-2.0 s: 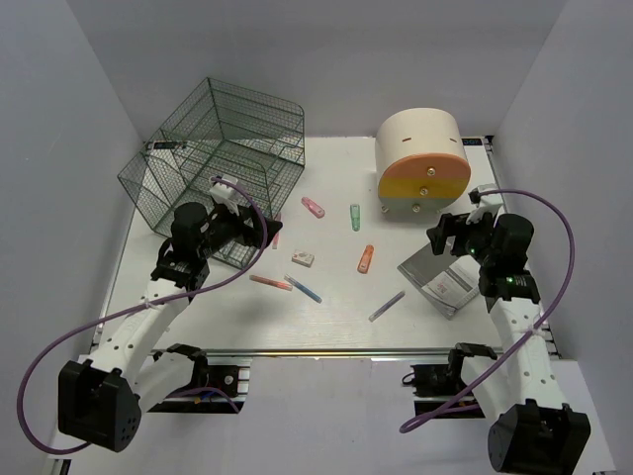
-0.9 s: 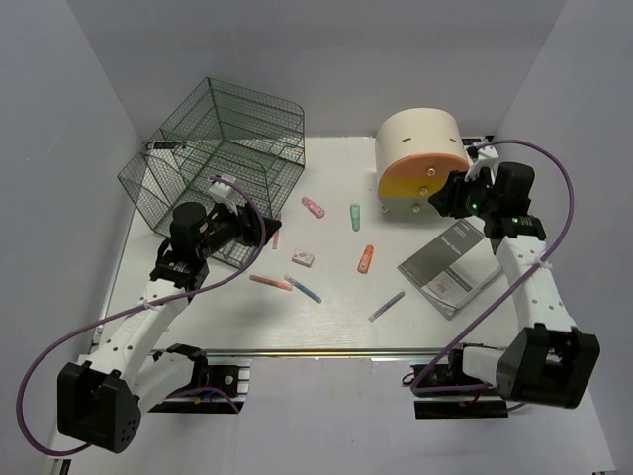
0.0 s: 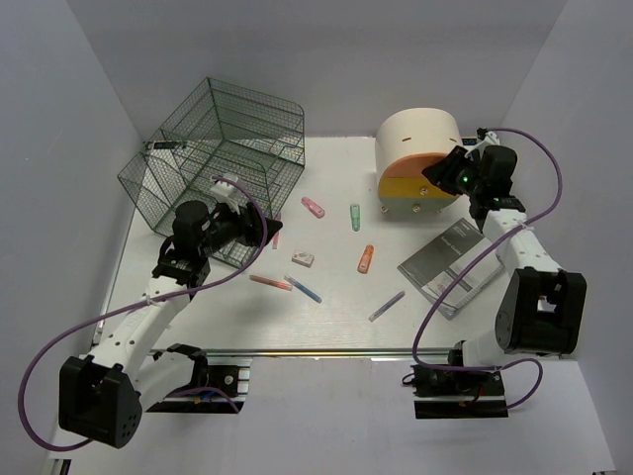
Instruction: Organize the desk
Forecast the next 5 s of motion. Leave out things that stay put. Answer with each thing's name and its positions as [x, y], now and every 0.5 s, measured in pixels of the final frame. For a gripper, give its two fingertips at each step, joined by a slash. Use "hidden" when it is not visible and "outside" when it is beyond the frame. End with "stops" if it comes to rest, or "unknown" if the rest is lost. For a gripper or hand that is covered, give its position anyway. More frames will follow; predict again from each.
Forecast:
white eraser: [303, 259] [303, 259] [303, 259] [303, 259] [303, 259] hidden hidden hidden [393, 160] [401, 157] [413, 159]
orange drawer: [424, 166] [423, 171] [427, 181] stops
robot's left gripper: [263, 215]/[281, 223] [265, 215]/[282, 223] [282, 229]/[298, 235] [286, 246]/[303, 250] [296, 259]/[316, 261] [287, 260]/[310, 264] [293, 255]/[310, 260] [319, 227]/[336, 230] [378, 147]/[393, 145] [394, 156]/[407, 152] [412, 161]/[424, 155]
robot's right gripper: [425, 170]/[431, 173] [426, 179]/[432, 181] [426, 195]/[433, 197] [416, 209]/[435, 213] [407, 236]/[420, 230] [402, 248]/[417, 235] [403, 249]/[418, 235] [415, 240]/[416, 240] [423, 237]/[423, 237] stops

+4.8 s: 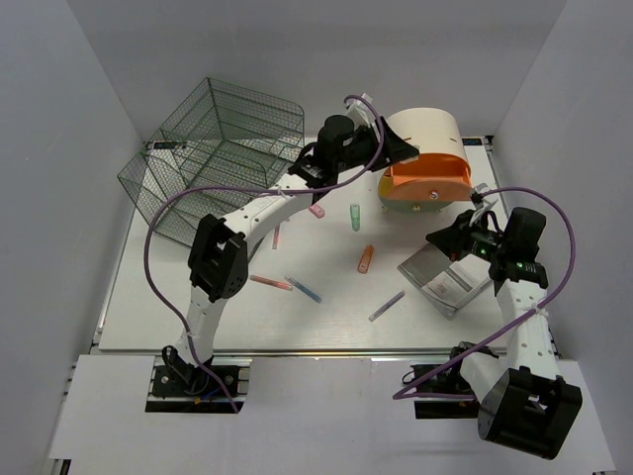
white eraser: [409, 156] [417, 162] [420, 164] hidden hidden hidden hidden hidden hidden hidden hidden
orange drawer: [428, 182] [428, 182] [429, 182] [430, 182] [430, 182] [430, 182] [429, 181] [426, 176] [423, 165] stops
robot's left gripper: [405, 157]/[417, 152] [415, 164]/[428, 159] [412, 166]/[425, 159] [415, 170]/[431, 160] [418, 160]/[432, 152] [320, 190]/[338, 195] [293, 218]/[317, 230] stops
robot's right gripper: [427, 235]/[427, 235] [427, 235]/[427, 235] [428, 234]/[428, 234] [430, 234]/[430, 234] [429, 235]/[429, 235] [436, 221]/[436, 221] [438, 208]/[438, 208] [436, 191]/[436, 191] [433, 178]/[433, 178] [433, 176]/[433, 176] [422, 202]/[429, 198]

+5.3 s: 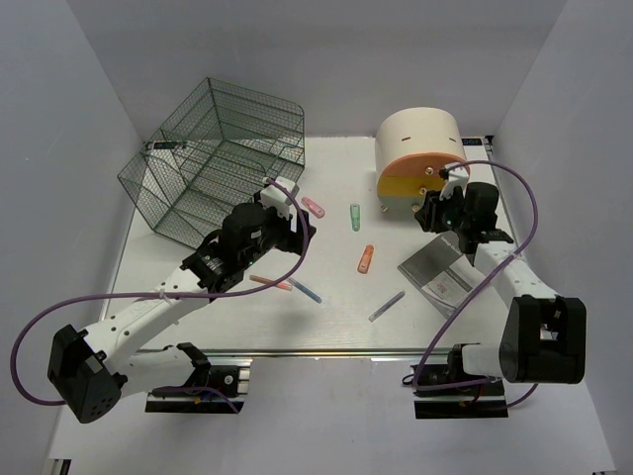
robot's left gripper: [289, 216]/[314, 228] [290, 217]/[315, 229] [290, 217]/[316, 229] [290, 217]/[316, 229] [291, 217]/[316, 230] [294, 218]/[318, 231] [315, 237]/[317, 237] [287, 265]/[309, 261] [295, 281]/[311, 269] [297, 294]/[310, 284] [309, 289]/[310, 288]
robot's right gripper: [416, 214]/[427, 211] [416, 200]/[427, 203] [418, 188]/[427, 192] [422, 185]/[427, 188] [429, 203]/[434, 205] [420, 210]/[440, 217] [404, 247]/[412, 240] [389, 257]/[392, 248] [395, 250]/[403, 239] [400, 245]/[409, 234] [404, 242]/[414, 231]

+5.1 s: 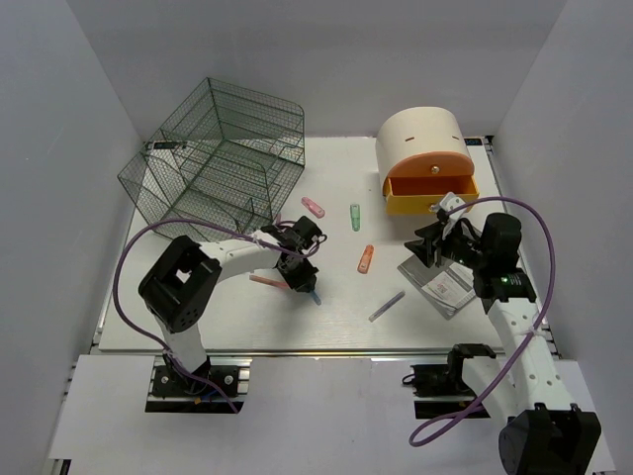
blue pen: [309, 286] [342, 244] [381, 199] [409, 173] [412, 177] hidden hidden hidden hidden hidden hidden
robot's left gripper: [309, 289]/[311, 289] [342, 246]/[344, 246] [395, 169]/[396, 170] [412, 172]/[412, 173] [414, 181]/[414, 183] [412, 168]/[415, 181] [361, 191]/[361, 191] [295, 221]/[317, 237] [288, 221]/[311, 237] stops
robot's right gripper: [405, 242]/[414, 231] [422, 232]/[422, 232] [442, 227]/[442, 227] [447, 227]/[447, 227] [450, 227]/[450, 227] [439, 236]/[451, 228] [406, 274]/[406, 274] [389, 320]/[385, 295] [385, 313]/[382, 303] [378, 284]/[378, 284] [396, 198]/[396, 198]

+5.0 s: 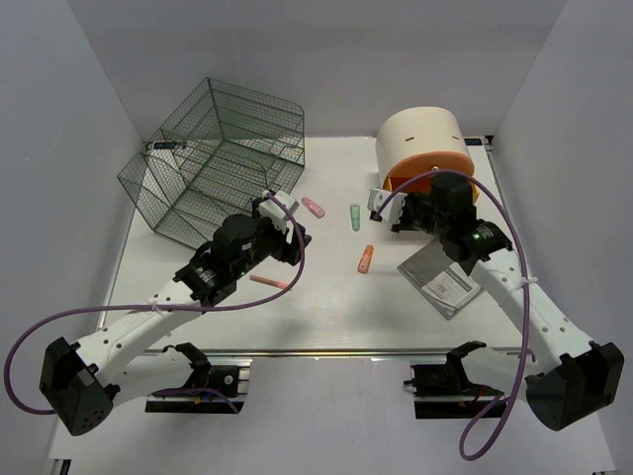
slim orange pen: [271, 283] [271, 283] [271, 283] [271, 283] [271, 283] [272, 283] [284, 276] [333, 242] [401, 183] [416, 182] hidden
robot's left gripper: [287, 220]/[310, 236] [287, 220]/[310, 236] [300, 230]/[309, 235] [275, 261]/[297, 253] [262, 289]/[280, 274] [270, 290]/[275, 285] [287, 289]/[290, 287] [331, 251]/[333, 252] [397, 184]/[397, 187] [412, 184]/[413, 187] [414, 166]/[417, 176]
robot's right gripper: [395, 201]/[395, 201] [412, 184]/[412, 182] [419, 179]/[421, 171] [393, 221]/[393, 220] [385, 243]/[394, 235] [391, 238]/[400, 230] [401, 232]/[402, 231] [423, 220]/[423, 220] [438, 216]/[438, 216] [446, 214]/[446, 214] [429, 223]/[437, 218]

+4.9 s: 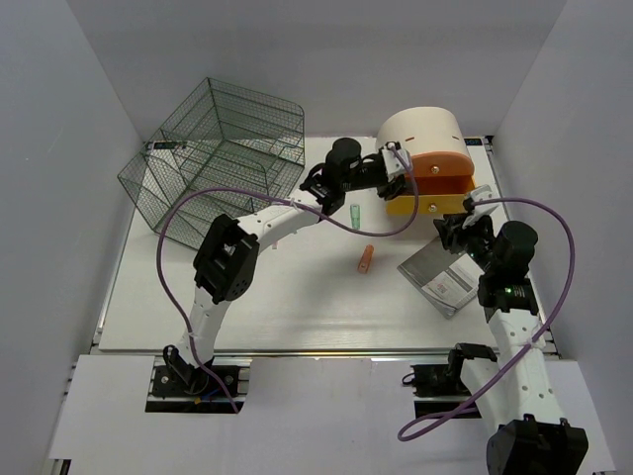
robot's left gripper: [413, 166]/[418, 184] [358, 201]/[358, 201] [311, 216]/[317, 221] [279, 220]/[289, 228] [274, 227]/[287, 235] [273, 231]/[284, 235] [281, 235]/[290, 239] [275, 236]/[285, 239] [269, 235]/[277, 238] stops
robot's right gripper: [435, 219]/[443, 215] [412, 246]/[412, 245] [409, 250]/[412, 246] [412, 247]/[414, 243] stops

